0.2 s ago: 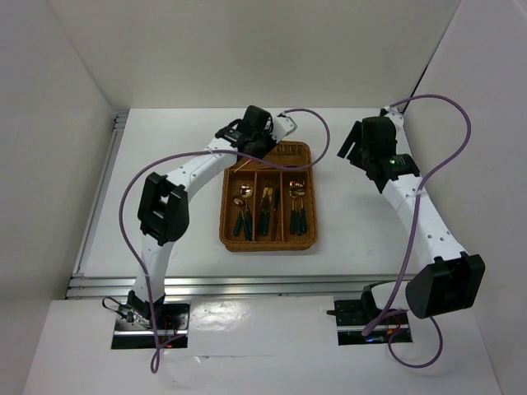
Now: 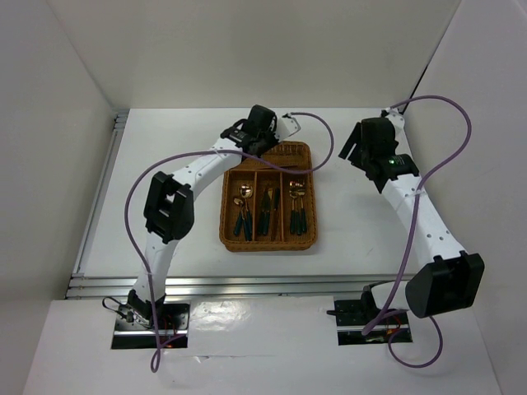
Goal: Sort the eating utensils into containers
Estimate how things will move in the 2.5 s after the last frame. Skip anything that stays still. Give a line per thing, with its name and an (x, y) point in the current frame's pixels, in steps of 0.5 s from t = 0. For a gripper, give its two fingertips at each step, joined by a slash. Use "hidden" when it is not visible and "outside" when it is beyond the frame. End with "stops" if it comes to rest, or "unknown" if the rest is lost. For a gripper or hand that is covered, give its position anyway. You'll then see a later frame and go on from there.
robot's left gripper: (263, 144)/(263, 145) (265, 145)/(266, 146) (266, 144)/(269, 155) (264, 138)/(273, 156) (221, 112)/(245, 123) (184, 152)/(209, 152)
robot's right gripper: (347, 151)/(367, 161) (349, 155)/(370, 166) (349, 157)/(370, 167) (344, 158)/(368, 169) (334, 153)/(360, 163) (334, 156)/(360, 165)

